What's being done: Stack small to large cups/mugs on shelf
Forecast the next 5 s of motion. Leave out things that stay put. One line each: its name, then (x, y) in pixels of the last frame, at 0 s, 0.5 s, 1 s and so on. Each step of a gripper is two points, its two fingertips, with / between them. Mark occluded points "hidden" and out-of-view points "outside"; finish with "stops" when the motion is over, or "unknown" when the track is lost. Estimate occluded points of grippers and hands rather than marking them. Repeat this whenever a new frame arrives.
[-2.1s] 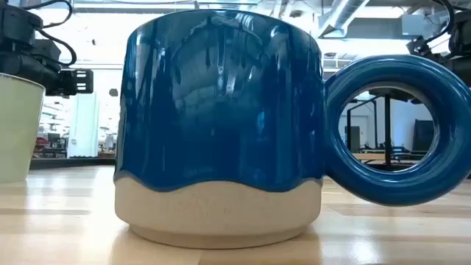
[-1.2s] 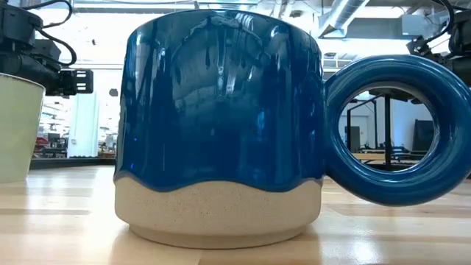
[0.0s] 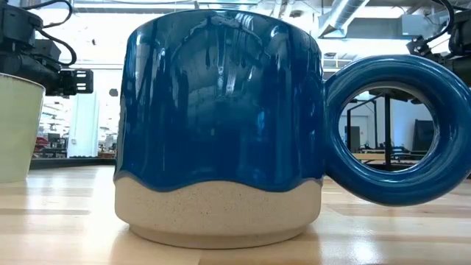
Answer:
robot's right gripper: (361, 89)/(369, 93) (361, 88)/(369, 93) (361, 88)/(369, 93) (361, 88)/(369, 93) (361, 89)/(369, 93) (361, 88)/(369, 93) (361, 89)/(369, 93) (361, 89)/(369, 93) (361, 76)/(368, 83) (368, 25)/(369, 35) (349, 9)/(341, 25)

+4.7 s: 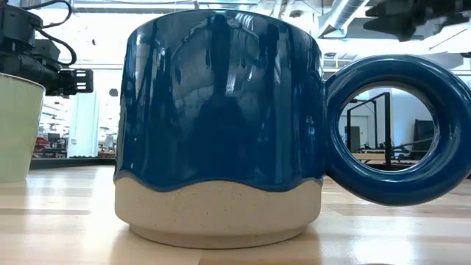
robot's right gripper: (363, 16)/(361, 28) outside/(329, 15) outside/(331, 4) outside/(346, 29) outside/(385, 24) (430, 4)/(403, 91) (459, 73)/(419, 146) (460, 78)/(414, 152) (420, 82)/(385, 148) (398, 87)/(372, 146) (380, 112)/(372, 128)

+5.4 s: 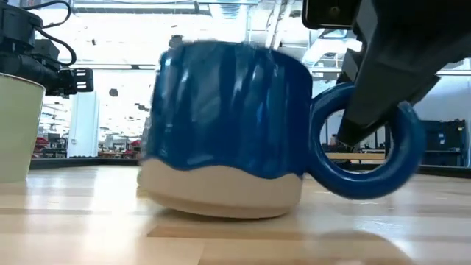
blue glazed mug with ring handle: (263, 131) (290, 93) (312, 93) (324, 97) (334, 90) (340, 93) (331, 119) (336, 129) (340, 131) stops
robot's right gripper: (355, 122)/(351, 131) (339, 80)/(340, 85) (325, 73)/(328, 75) (340, 92)/(343, 92) (348, 76)/(351, 77) (353, 77)/(357, 78) (336, 103)/(339, 104) (343, 119)/(346, 120) (349, 121)/(353, 121) (353, 134)/(359, 132) (352, 133)/(359, 132)

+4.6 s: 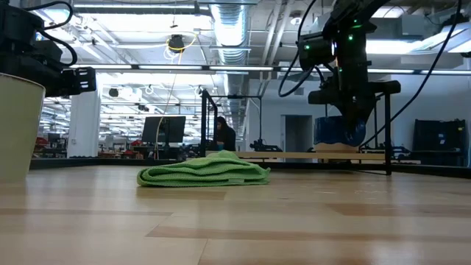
robot's right gripper: (353, 134)/(359, 132) (353, 133)/(359, 132) (354, 133)/(361, 132) (349, 134)/(366, 131) (339, 114)/(358, 111) (319, 59)/(332, 60) (354, 1)/(363, 5) (432, 30)/(420, 43) outside outside outside

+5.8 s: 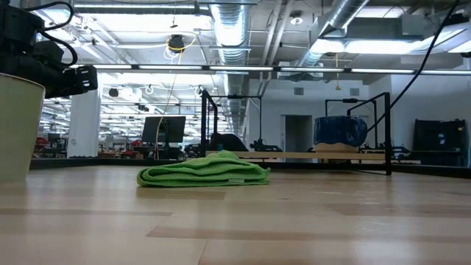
green and white mug: hidden hidden hidden hidden hidden hidden (431, 87) (343, 77) (304, 89) (295, 112) (292, 119)
robot's right gripper: outside outside outside outside outside outside (441, 89)/(441, 89) (335, 67)/(335, 67) (300, 78)/(300, 78) (293, 105)/(293, 105) (288, 113)/(288, 113)

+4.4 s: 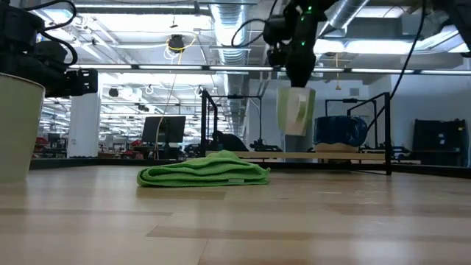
green and white mug: (296, 111) (293, 117) (290, 122) (290, 123) (290, 123) (290, 124) (290, 124) (291, 124) (291, 124) (293, 127) (294, 130)
robot's right gripper: (294, 101)/(294, 101) (291, 113)/(291, 113) (289, 113)/(289, 113) (288, 113)/(288, 113) (288, 113)/(288, 113) (289, 113)/(289, 113) (289, 113)/(289, 113) (290, 113)/(290, 113) (290, 114)/(290, 114) (295, 120)/(295, 120) (293, 120)/(293, 120)

